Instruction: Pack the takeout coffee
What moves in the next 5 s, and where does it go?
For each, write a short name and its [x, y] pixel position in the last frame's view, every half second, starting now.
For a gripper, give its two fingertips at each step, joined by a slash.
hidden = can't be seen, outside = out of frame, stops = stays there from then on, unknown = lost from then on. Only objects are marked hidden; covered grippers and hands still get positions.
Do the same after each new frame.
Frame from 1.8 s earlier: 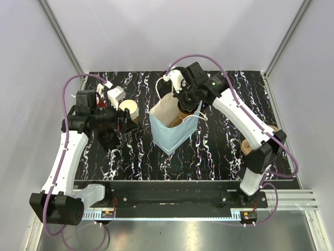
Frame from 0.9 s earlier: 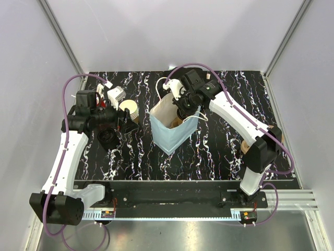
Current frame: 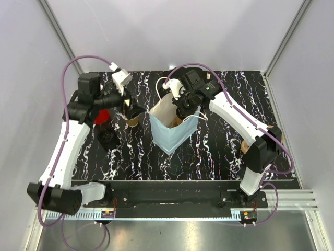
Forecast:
robot's left gripper: [136, 96]/[146, 110] [152, 99]/[163, 111] [154, 96]/[165, 105] [156, 98]/[162, 102] [158, 98]/[161, 100] stops

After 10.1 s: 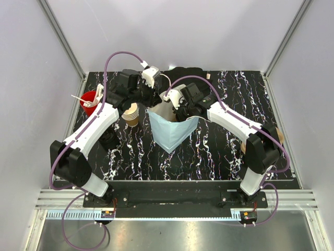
light blue paper bag: [173, 118] [173, 118] [173, 117] [174, 117] [175, 118] [174, 119] [175, 119] [176, 117] [177, 116] [183, 114] [183, 113]
brown coffee cup with black lid: [182, 122] [182, 122] [182, 122] [183, 121] [183, 121] [183, 122] [184, 122] [185, 121] [188, 120] [192, 120] [192, 120]
robot's left gripper: [159, 99]/[161, 100] [159, 99]/[161, 100] [159, 99]/[161, 100] [159, 99]/[161, 100] [159, 99]/[161, 100] [159, 99]/[161, 100] [159, 99]/[161, 100] [159, 97]/[161, 98] [170, 94]/[170, 94] [171, 90]/[176, 95] [114, 71]/[132, 82]
robot's right gripper: [182, 120]/[182, 120] [181, 120]/[183, 118] [179, 123]/[185, 114] [178, 126]/[186, 113] [178, 123]/[187, 109] [177, 118]/[187, 103] [180, 114]/[190, 98] [186, 102]/[199, 84] [198, 97]/[214, 82] [213, 93]/[231, 80] [214, 96]/[232, 84]

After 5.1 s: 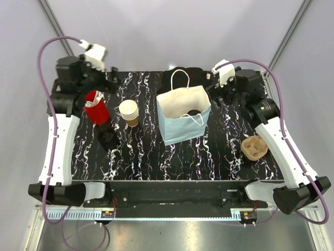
robot's left gripper: [102, 73]/[122, 81] [73, 92]/[91, 89] [70, 97]/[86, 92] [73, 101]/[87, 94] [76, 101]/[88, 96] [75, 102]/[87, 96] [78, 102]/[90, 97] [74, 100]/[86, 95] [76, 99]/[83, 96] [76, 99]/[83, 96] [77, 104]/[85, 100]
robot's right gripper: [214, 96]/[232, 84] [210, 100]/[228, 88] [208, 103]/[225, 90] [207, 104]/[223, 92] [206, 105]/[222, 92] stops

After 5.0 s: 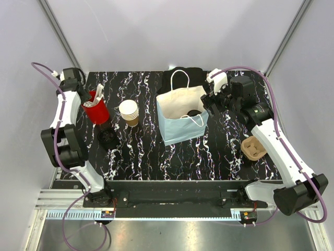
robot's left gripper: [77, 105]/[85, 100] [75, 101]/[82, 96] [76, 99]/[80, 97] [79, 99]/[79, 99] [81, 93]/[87, 89] [94, 88]/[104, 87] [95, 93]/[102, 93] [94, 97]/[101, 97] [93, 98]/[98, 99] [95, 99]/[95, 99] [91, 90]/[91, 90]

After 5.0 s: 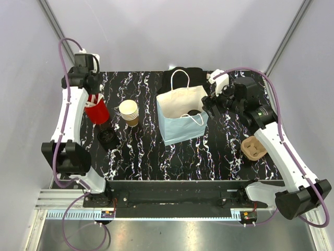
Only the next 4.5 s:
white wrapped straw: [93, 98] [92, 89] [117, 79] [154, 93] [157, 97] [162, 106] hidden hidden hidden hidden
robot's left gripper: [92, 91]/[92, 91] [81, 76]/[81, 76] [110, 80]/[111, 81] [143, 94]/[143, 95] [152, 101]/[152, 101] [158, 100]/[159, 101] [154, 87]/[168, 103] [122, 73]/[141, 85] [86, 66]/[109, 73] [73, 64]/[95, 69]
robot's right gripper: [203, 107]/[219, 94] [206, 104]/[222, 90] [222, 96]/[242, 84] [239, 98]/[260, 91] [236, 98]/[256, 90] [233, 99]/[253, 91] [231, 101]/[250, 93] [230, 103]/[249, 94] [237, 92]/[259, 84] [250, 77]/[277, 71]

